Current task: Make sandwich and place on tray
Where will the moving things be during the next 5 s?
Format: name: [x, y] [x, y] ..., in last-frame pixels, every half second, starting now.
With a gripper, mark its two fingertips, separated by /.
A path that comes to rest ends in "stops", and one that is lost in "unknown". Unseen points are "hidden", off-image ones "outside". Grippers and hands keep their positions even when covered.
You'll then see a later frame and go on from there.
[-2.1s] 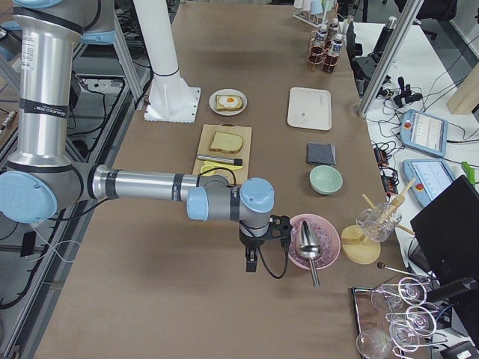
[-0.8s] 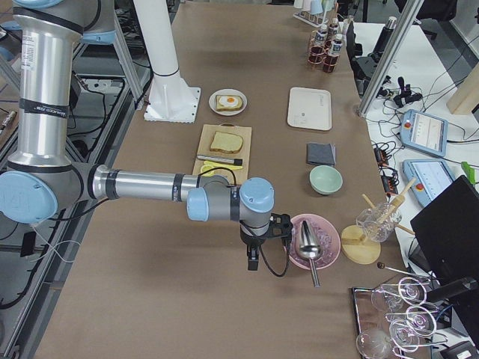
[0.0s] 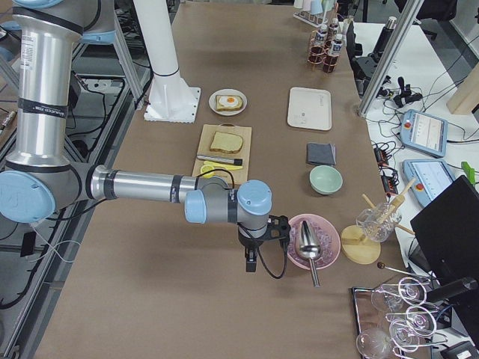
robot's left gripper: outside outside outside outside outside [280, 5]/[275, 10] [279, 24]/[275, 27] [278, 35]/[275, 39] [278, 39]/[275, 43] stops
robot's right gripper: [250, 241]/[250, 267] [251, 233]/[251, 259] [252, 228]/[254, 254] [254, 221]/[259, 246] [271, 191]/[280, 215] [277, 180]/[284, 204] [281, 161]/[285, 183] [276, 137]/[277, 156] [266, 131]/[262, 147] [257, 132]/[251, 147] [247, 136]/[242, 150]

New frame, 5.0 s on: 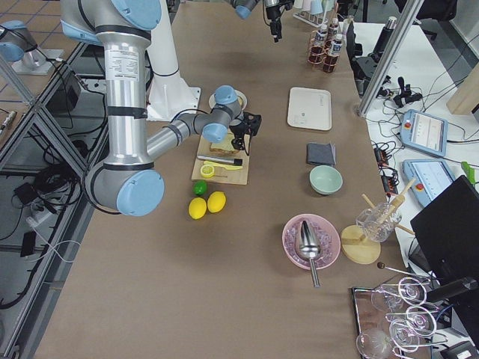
plain bread slice: [227, 142] [227, 142] [227, 142] [227, 142] [227, 142] [227, 137] [236, 123] [239, 111] [235, 101] [231, 92] [228, 90]
robot's right gripper: [248, 136]/[242, 150] [241, 142]/[236, 156] [238, 143]/[233, 155] [236, 145]/[232, 154] [234, 149]/[234, 151] [236, 146]/[236, 146] [246, 127]/[246, 127] [250, 109]/[250, 109] [246, 87]/[246, 87] [237, 82]/[237, 82] [230, 83]/[231, 83]

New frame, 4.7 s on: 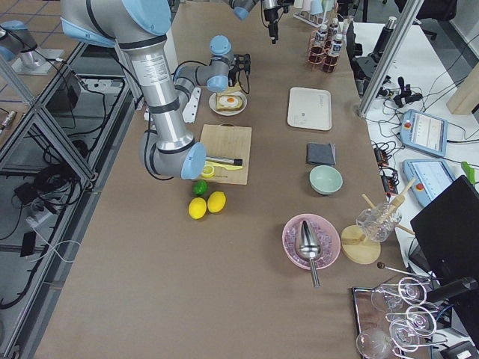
plain bread slice: [230, 89] [228, 90] [225, 91] [226, 94] [228, 97] stops
robot's left gripper: [275, 42]/[273, 46] [275, 42]/[273, 45] [275, 42]/[273, 45] [275, 42]/[273, 45] [276, 42]/[274, 46] [276, 43]/[274, 46] [276, 43]/[274, 46] [276, 42]/[273, 46] [274, 43]/[273, 46] [266, 56]/[266, 59] [254, 70]/[253, 73]
robot's right gripper: [235, 82]/[235, 82] [230, 83]/[230, 83] [230, 85]/[230, 85] [232, 91]/[232, 91] [236, 98]/[236, 98] [237, 103]/[237, 103] [238, 99]/[239, 106] [251, 95]/[251, 110] [273, 125]/[275, 139] [279, 172]/[285, 189] [257, 227]/[264, 250]

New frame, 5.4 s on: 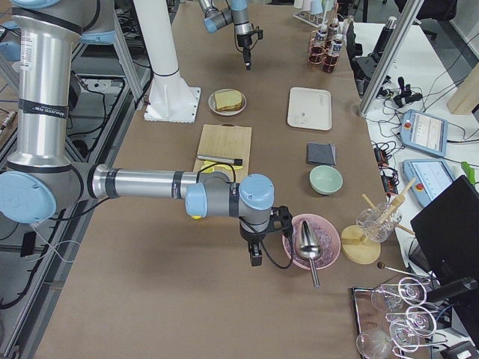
plain bread slice: [228, 99] [228, 99] [228, 99] [228, 99] [228, 99] [228, 99] [228, 99] [230, 98] [235, 94] [239, 91] [264, 88]
round white plate: [228, 102] [228, 102] [228, 102] [228, 102] [228, 102] [228, 102] [228, 102] [229, 101] [234, 98] [239, 95] [263, 92]
bread slice with fried egg: [229, 102] [229, 102] [229, 102] [229, 102] [229, 102] [229, 102] [229, 102] [231, 101] [236, 99] [240, 96] [265, 93]
robot's left gripper: [249, 68]/[248, 72] [237, 76]/[236, 81] [225, 84]/[224, 88] [225, 88]/[223, 92] [228, 90]/[227, 92] [229, 90]/[228, 92] [228, 91]/[228, 93] [228, 93]/[228, 93] [230, 91]/[230, 91] [238, 86]/[238, 87] [257, 81]/[257, 81]

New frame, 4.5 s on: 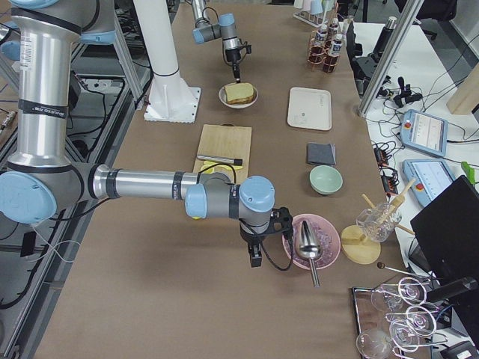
plain bread slice: [239, 91] [264, 88] [289, 86] [306, 89] [316, 96] [319, 99] [316, 101] stops
round white plate: [239, 95] [263, 92] [288, 89] [304, 92] [315, 100] [317, 103] [313, 105] stops
bread slice with fried egg: [240, 96] [265, 93] [289, 90] [306, 93] [316, 100] [319, 103] [315, 105] stops
robot's left gripper: [239, 86]/[239, 86] [257, 81]/[257, 81] [284, 79]/[284, 79] [302, 83]/[302, 83] [310, 89]/[310, 90] [311, 91]/[311, 92] [311, 88]/[313, 91] [302, 76]/[304, 79] [279, 56]/[281, 59] [268, 28]/[266, 33] [271, 2]/[267, 8]

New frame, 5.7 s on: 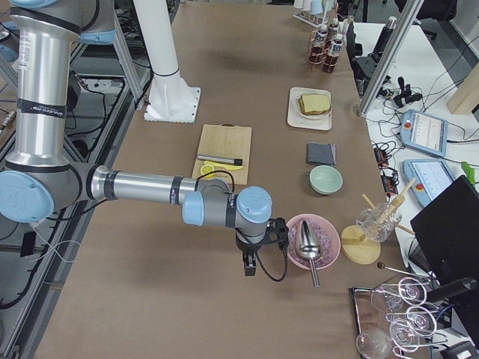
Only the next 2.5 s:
robot's right gripper: [245, 243]/[248, 270] [239, 250]/[239, 278] [236, 255]/[234, 283] [236, 256]/[235, 284] [233, 258]/[232, 286] [232, 260]/[231, 288]

